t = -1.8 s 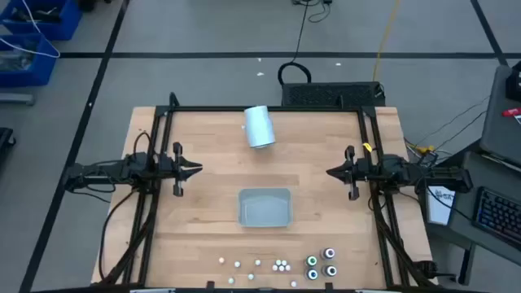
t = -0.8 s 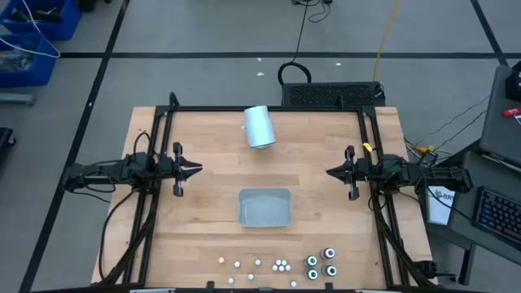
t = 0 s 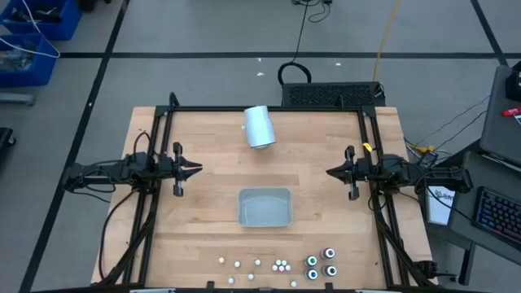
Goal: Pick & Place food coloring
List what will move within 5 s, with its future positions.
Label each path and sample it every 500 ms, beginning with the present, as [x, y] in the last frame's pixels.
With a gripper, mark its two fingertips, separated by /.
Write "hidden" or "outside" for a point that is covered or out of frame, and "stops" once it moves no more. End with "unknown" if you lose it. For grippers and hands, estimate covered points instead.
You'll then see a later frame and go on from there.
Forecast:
robot's right gripper: [325, 174]/[325, 173] [325, 174]/[325, 174] [325, 173]/[325, 173] [325, 174]/[325, 174] [325, 173]/[325, 173] [325, 173]/[325, 173] [325, 173]/[325, 173] [330, 167]/[330, 167] [328, 177]/[328, 177] [326, 212]/[326, 212] [341, 247]/[341, 247]

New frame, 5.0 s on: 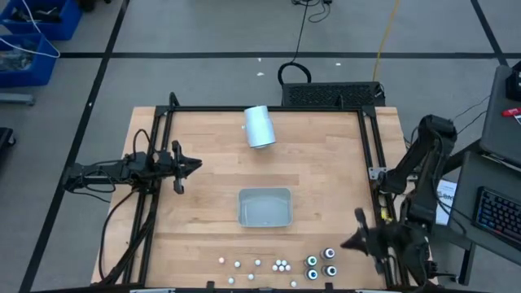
food coloring bottle: [329, 271] [329, 271] [329, 271] [329, 271] [329, 271] [329, 271] [329, 271] [328, 271] [327, 260] [305, 231] [282, 206]
robot's right gripper: [341, 247]/[341, 247] [338, 270]/[338, 269] [336, 282]/[331, 271] [333, 284]/[329, 271] [333, 280]/[329, 267] [330, 280]/[327, 267] [329, 276]/[327, 268] [329, 277]/[326, 269] [329, 263]/[326, 255] [310, 211]/[309, 203] [281, 209]/[280, 201]

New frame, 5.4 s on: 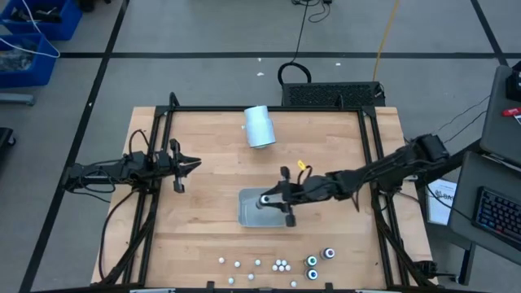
food coloring bottle: [263, 202] [250, 200] [247, 200] stops
robot's right gripper: [261, 203]/[261, 196] [244, 204]/[244, 197] [243, 197]/[243, 190] [242, 199]/[243, 193] [241, 200]/[242, 192] [240, 201]/[241, 191] [244, 198]/[244, 188] [268, 207]/[267, 200] [298, 186]/[298, 185] [317, 182]/[317, 182] [322, 183]/[322, 183]

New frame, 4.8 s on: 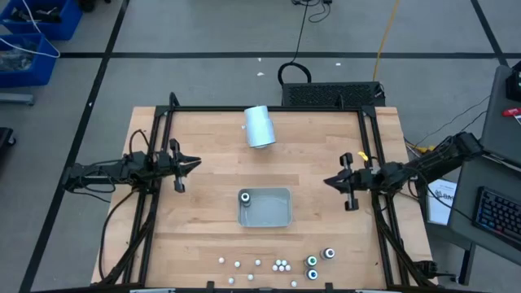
robot's right gripper: [323, 181]/[323, 181] [322, 184]/[322, 184] [321, 185]/[321, 185] [318, 203]/[318, 203] [323, 239]/[322, 238] [327, 264]/[321, 248] [327, 267]/[321, 250] [329, 260]/[323, 244] [330, 259]/[324, 243] [329, 263]/[323, 249] [327, 259]/[325, 252]

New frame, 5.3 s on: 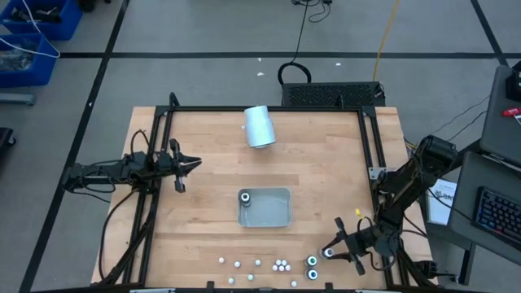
food coloring bottle: [326, 253] [319, 236] [301, 228] [275, 226] [260, 216] [250, 212] [246, 211] stops
robot's right gripper: [326, 259]/[323, 252] [320, 234]/[318, 227] [300, 226]/[299, 219] [272, 230]/[271, 222] [255, 216]/[254, 209] [242, 213]/[242, 207] [241, 211]/[241, 205] [239, 212]/[240, 206] [239, 213]/[240, 205] [240, 212]/[241, 201] [251, 221]/[249, 210]

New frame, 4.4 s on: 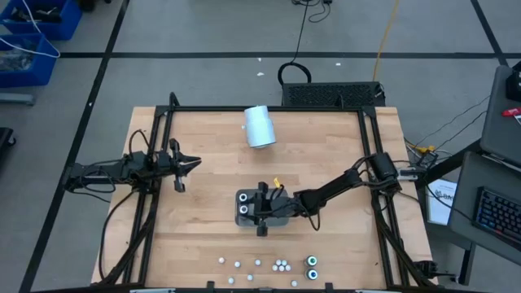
robot's left gripper: [202, 158]/[202, 161] [202, 158]/[202, 161] [202, 159]/[202, 161] [202, 159]/[203, 162] [202, 159]/[203, 162] [203, 159]/[203, 162] [203, 159]/[203, 162] [202, 159]/[202, 162] [223, 166]/[223, 169] [276, 197]/[275, 201] [306, 236]/[304, 239]
robot's right gripper: [240, 213]/[241, 202] [245, 219]/[243, 207] [286, 198]/[286, 197] [318, 178]/[318, 178] [324, 173]/[324, 173] stops

